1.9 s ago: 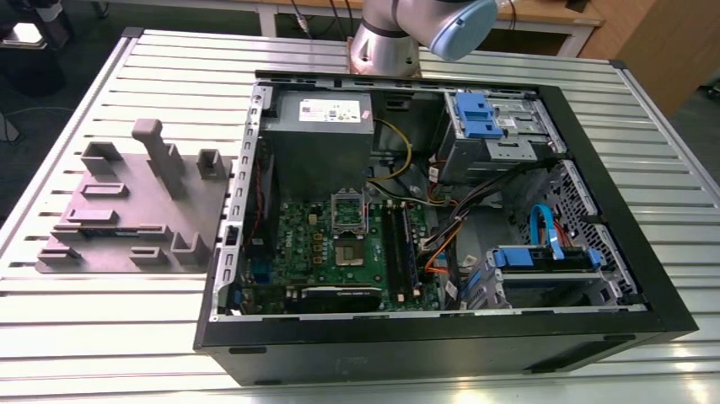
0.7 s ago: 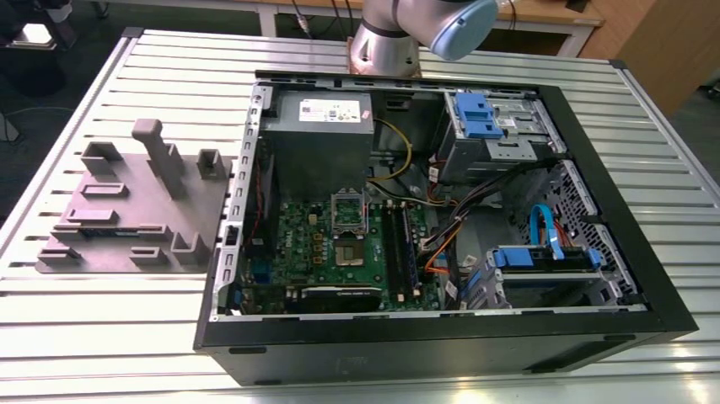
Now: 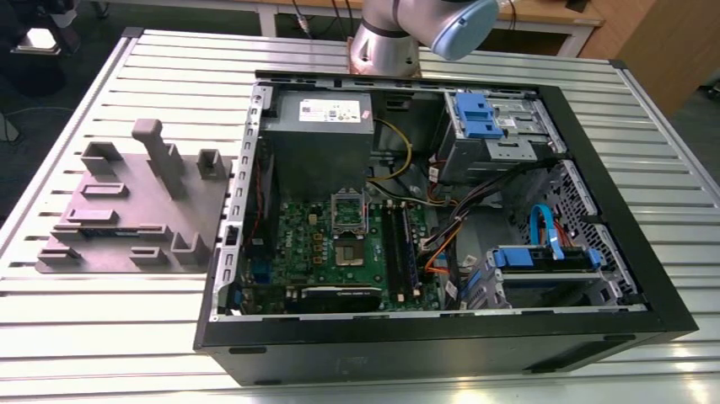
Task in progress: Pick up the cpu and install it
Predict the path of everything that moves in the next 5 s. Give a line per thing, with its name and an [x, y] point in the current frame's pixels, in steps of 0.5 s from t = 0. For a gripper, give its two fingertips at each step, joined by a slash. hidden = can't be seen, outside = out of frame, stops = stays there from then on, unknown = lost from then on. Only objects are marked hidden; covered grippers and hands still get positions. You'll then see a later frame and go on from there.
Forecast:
silver square CPU chip: [41, 42] [57, 49] [66, 53] [66, 53] [67, 53] [70, 53] [70, 53] [72, 53] [73, 53] [75, 53] [85, 54]
gripper: [72, 58]/[27, 56] [85, 66]/[42, 64] [96, 69]/[53, 66] [96, 69]/[53, 66] [96, 69]/[53, 66] [98, 69]/[56, 66] [100, 69]/[57, 66] [100, 69]/[58, 67] [103, 69]/[61, 67] stops

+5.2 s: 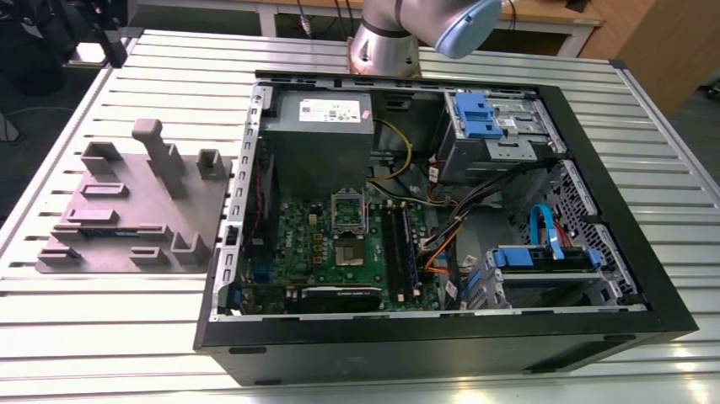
silver square CPU chip: [89, 54] [90, 54] [92, 54] [93, 54] [95, 54] [97, 54] [98, 54] [102, 55] [105, 55] [108, 55] [112, 56]
gripper: [117, 69]/[75, 67] [119, 69]/[76, 67] [120, 69]/[78, 67] [122, 70]/[80, 67] [123, 70]/[80, 67] [124, 70]/[82, 67] [126, 70]/[83, 67] [132, 70]/[90, 68] [132, 70]/[91, 68] [134, 70]/[92, 68] [138, 71]/[97, 69]

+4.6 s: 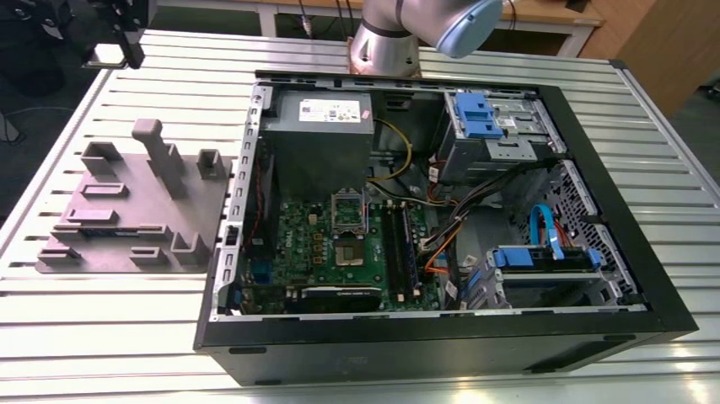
silver square CPU chip: [108, 55] [113, 56] [119, 56] [124, 57] [127, 57] [130, 57] [132, 57] [135, 57] [137, 57] stops
gripper: [135, 70]/[93, 68] [139, 71]/[97, 69] [144, 72]/[103, 70] [151, 72]/[109, 70] [156, 72]/[114, 70] [158, 72]/[116, 70] [160, 73]/[118, 70] [161, 73]/[119, 70] [162, 73]/[120, 70] [167, 73]/[125, 71] [168, 73]/[126, 71]

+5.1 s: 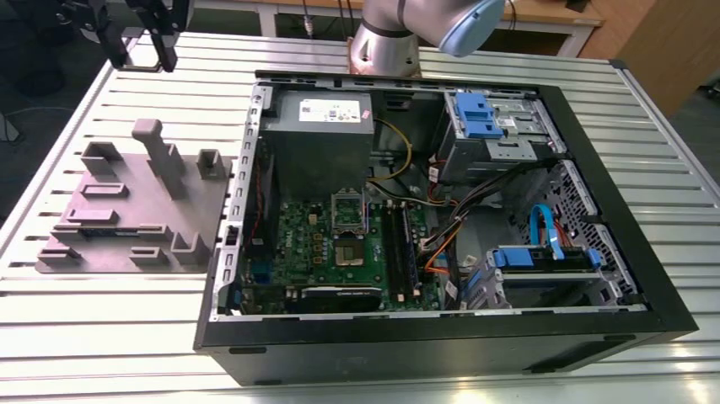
silver square CPU chip: [142, 57] [144, 58] [147, 58] [150, 58] [155, 59] [163, 60] [171, 61] [179, 62] [184, 63] stops
gripper: [168, 73]/[127, 71] [169, 73]/[128, 71] [171, 73]/[129, 71] [173, 73]/[132, 71] [181, 73]/[140, 71] [186, 75]/[144, 73] [191, 76]/[150, 74] [203, 77]/[162, 74] [212, 77]/[171, 75] stops

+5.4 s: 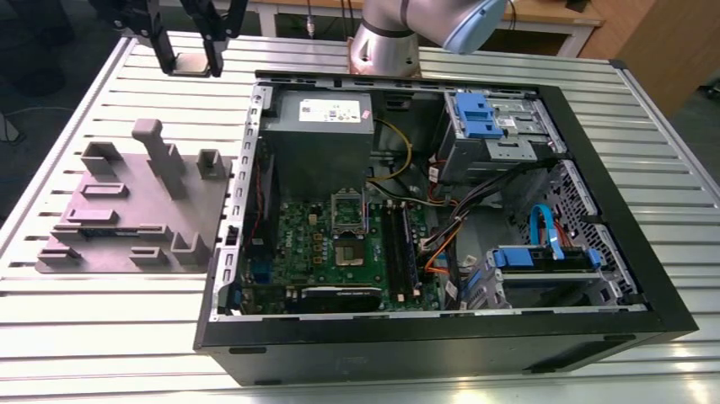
silver square CPU chip: [191, 64] [196, 64] [201, 64] [205, 65] [208, 65] [212, 65] [213, 65] [215, 65] [218, 65] [226, 65] [236, 66]
gripper: [215, 77]/[175, 75] [220, 77]/[180, 75] [225, 77]/[184, 75] [228, 77]/[188, 75] [232, 78]/[192, 76] [235, 78]/[195, 76] [237, 78]/[197, 76] [238, 78]/[198, 76] [241, 78]/[200, 76] [244, 78]/[204, 76] [266, 79]/[226, 77]

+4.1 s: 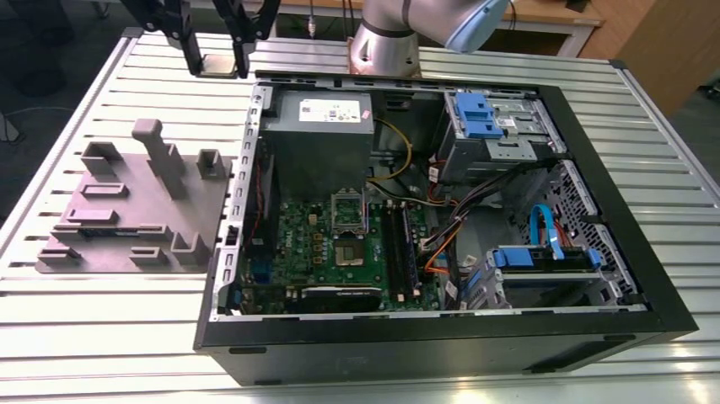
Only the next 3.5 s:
silver square CPU chip: [218, 65] [228, 65] [238, 66] [249, 66] stops
gripper: [241, 78]/[201, 76] [244, 78]/[204, 76] [266, 79]/[226, 77] [270, 79]/[230, 77] stops

